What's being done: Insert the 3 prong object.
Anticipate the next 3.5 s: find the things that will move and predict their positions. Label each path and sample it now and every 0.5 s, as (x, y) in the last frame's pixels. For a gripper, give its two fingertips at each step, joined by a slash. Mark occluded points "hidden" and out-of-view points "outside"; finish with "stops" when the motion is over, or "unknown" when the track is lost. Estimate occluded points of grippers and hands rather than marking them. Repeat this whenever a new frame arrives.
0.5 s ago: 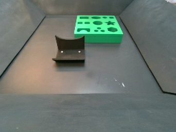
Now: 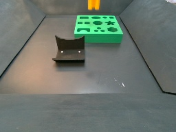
orange three-prong peg: (94, 1) (95, 8) (97, 15) (99, 17) (99, 18) (101, 18) (102, 22) (103, 26)
robot gripper: outside outside (89, 14)/(105, 14) (91, 16)/(108, 16) (91, 17)/(108, 17) (93, 18)/(109, 17) (95, 22)/(110, 22) (95, 26)/(110, 26)

